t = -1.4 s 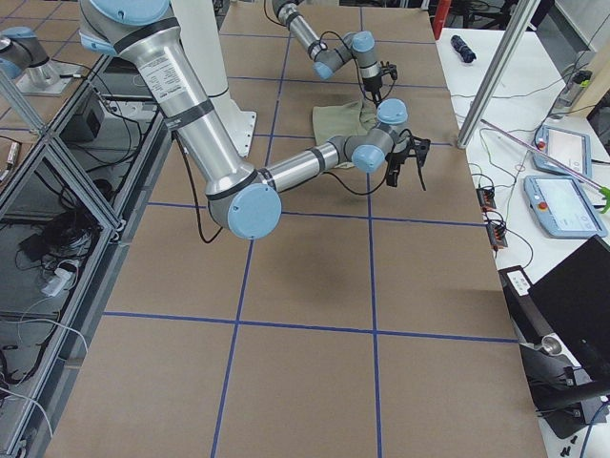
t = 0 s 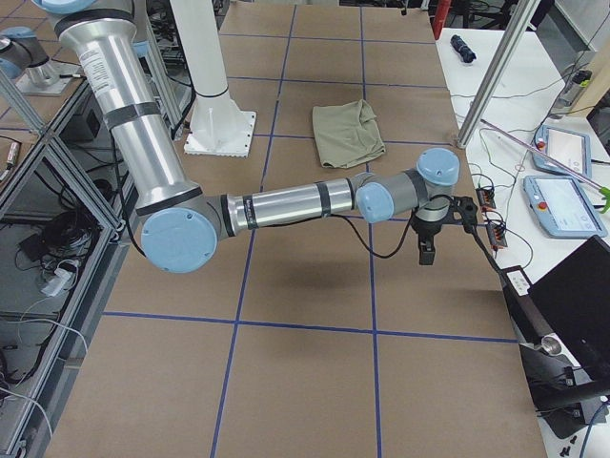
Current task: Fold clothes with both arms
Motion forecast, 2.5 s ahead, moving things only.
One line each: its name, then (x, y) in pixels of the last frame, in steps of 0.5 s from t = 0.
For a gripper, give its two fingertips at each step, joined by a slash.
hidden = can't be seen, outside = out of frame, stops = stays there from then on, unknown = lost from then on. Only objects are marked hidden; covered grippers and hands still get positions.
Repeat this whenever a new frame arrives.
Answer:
robot's left gripper: (404, 17)/(404, 17) outside outside outside stops
robot's right gripper: (420, 234)/(423, 262) (392, 271)/(397, 302) (384, 266)/(386, 298) (380, 265)/(382, 297) (372, 269)/(374, 300) (369, 271)/(371, 301)

